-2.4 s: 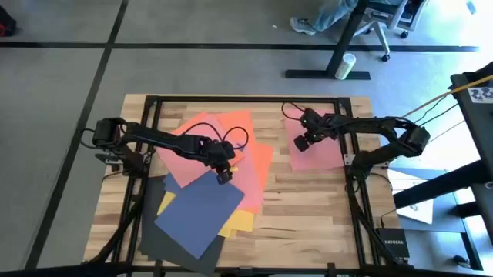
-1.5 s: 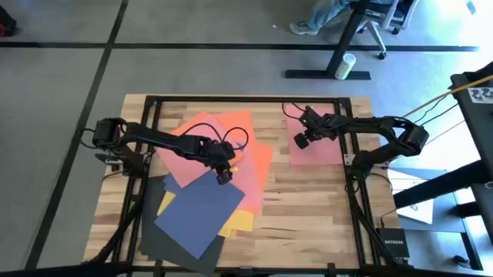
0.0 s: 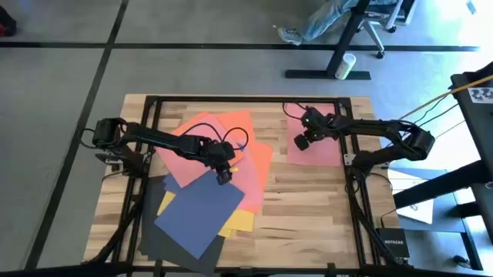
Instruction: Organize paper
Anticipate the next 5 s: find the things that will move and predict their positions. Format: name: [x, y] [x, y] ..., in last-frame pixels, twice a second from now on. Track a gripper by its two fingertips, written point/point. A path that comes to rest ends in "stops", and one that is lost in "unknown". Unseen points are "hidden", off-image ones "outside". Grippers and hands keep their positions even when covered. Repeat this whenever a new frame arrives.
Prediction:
pink paper sheet: [198, 150] [198, 150] [198, 150] [198, 150] [198, 150] [198, 150] [201, 151] [211, 154] [218, 157] stops
left gripper: [224, 160]/[222, 154] [218, 164]/[217, 157] [200, 172]/[203, 159] [179, 177]/[187, 158] [171, 178]/[182, 164] [168, 176]/[176, 164] [180, 172]/[183, 165] [203, 165]/[204, 161] [214, 161]/[215, 157] [215, 161]/[216, 157] [218, 164]/[217, 151]
right gripper: [312, 138]/[318, 126] [290, 142]/[303, 124] [271, 149]/[288, 128] [269, 149]/[285, 128] [269, 149]/[285, 128] [269, 149]/[285, 128] [271, 154]/[285, 132] [267, 166]/[279, 142] [246, 174]/[258, 149] [237, 170]/[244, 149] [238, 162]/[242, 152]

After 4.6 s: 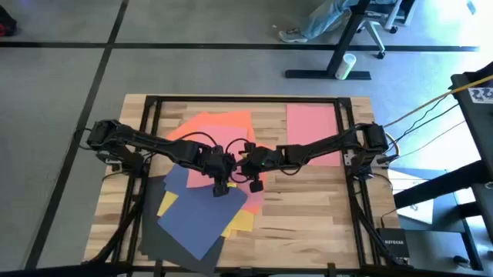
pink paper sheet: [219, 156] [221, 153] [230, 152] [254, 138] [283, 117] [305, 117] [319, 131] [331, 141] [337, 147] stops
left gripper: [215, 161]/[216, 157] [218, 165]/[217, 149] [216, 156]/[215, 146] [213, 147]/[212, 144] [212, 146]/[211, 143] [211, 143]/[210, 140] [210, 142]/[210, 138] [210, 142]/[210, 138] [212, 142]/[204, 135] [215, 143]/[195, 128] [216, 146]/[192, 126]
right gripper: [236, 168]/[243, 148] [238, 161]/[242, 152] [251, 154]/[253, 150] [282, 131]/[285, 129] [314, 109]/[317, 107] [334, 103]/[337, 101] [344, 102]/[347, 100] [351, 108]/[354, 106] [353, 114]/[356, 113] [352, 119]/[355, 117] [347, 117]/[350, 115]

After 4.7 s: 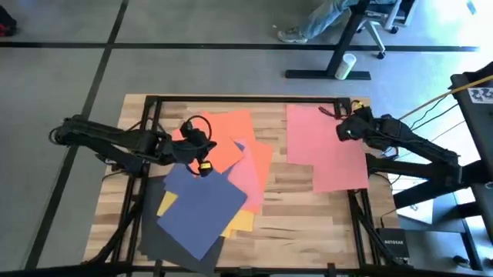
pink paper sheet: [313, 135] [302, 132] [298, 132] [296, 133] stops
pink paper sheet: [339, 153] [333, 148] [325, 142] [316, 137] [310, 134] [302, 133] [299, 130] [297, 131] stops
left gripper: [216, 144]/[192, 125] [216, 147]/[192, 127] [217, 148]/[193, 127] [217, 148]/[193, 127] [219, 149]/[195, 128] [222, 150]/[198, 130] [224, 153]/[201, 133] [223, 155]/[200, 135] [222, 157]/[199, 137] stops
right gripper: [351, 121]/[354, 119] [344, 114]/[347, 112] [337, 109]/[340, 108] [330, 105]/[333, 104] [324, 103]/[328, 102] [315, 102]/[318, 101] [313, 99]/[316, 98] [315, 102]/[319, 100] [315, 105]/[324, 100] [315, 109]/[328, 101] [312, 113]/[326, 101]

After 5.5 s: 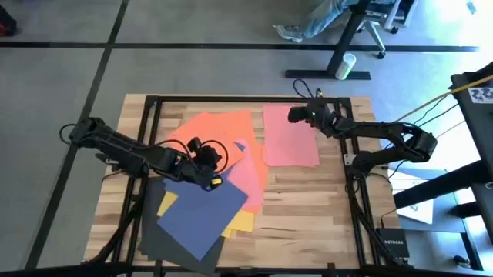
right gripper: [307, 121]/[321, 100] [290, 105]/[304, 87] [269, 104]/[283, 87] [270, 108]/[283, 93] [272, 112]/[284, 99] [274, 114]/[285, 102] [273, 113]/[285, 100] [273, 112]/[284, 100] [272, 109]/[283, 97] stops

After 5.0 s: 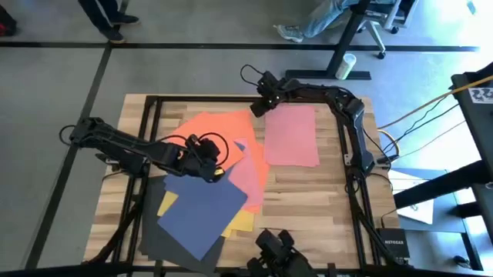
pink paper sheet: [290, 135] [290, 135] [290, 135] [291, 135] [292, 135] [292, 135] [292, 135] [292, 135] [295, 136] [300, 136] [302, 136]
pink paper sheet: [291, 135] [291, 135] [291, 135] [292, 135] [292, 135] [293, 135] [293, 135] [293, 135] [295, 136] [300, 136] [302, 136]
right gripper: [271, 107]/[282, 95] [270, 109]/[281, 96] [271, 109]/[282, 96] [272, 107]/[283, 95] [273, 106]/[284, 94] [273, 107]/[283, 95] [268, 118]/[275, 104] [264, 128]/[267, 114] [266, 131]/[268, 116] [271, 131]/[273, 117] [273, 132]/[275, 117]

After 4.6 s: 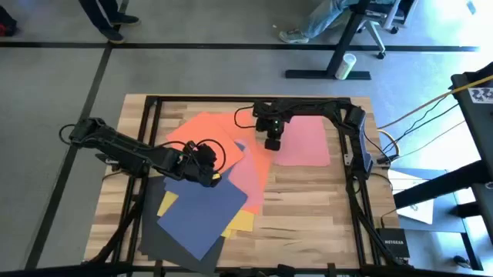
left gripper: [215, 157]/[193, 142] [215, 157]/[193, 142] [215, 157]/[193, 142] [215, 157]/[193, 142] [219, 159]/[197, 141] [228, 162]/[206, 140] [237, 164]/[216, 142] [228, 162]/[218, 154] [224, 155]/[221, 152] [223, 151]/[221, 149] [221, 151]/[220, 149]
right gripper: [272, 132]/[273, 117] [273, 132]/[275, 117] [277, 131]/[279, 116] [276, 129]/[278, 114] [277, 130]/[279, 115] [282, 137]/[286, 118] [284, 145]/[291, 125] [281, 148]/[293, 126] [282, 142]/[294, 124] [280, 124]/[292, 108] [277, 115]/[291, 98]

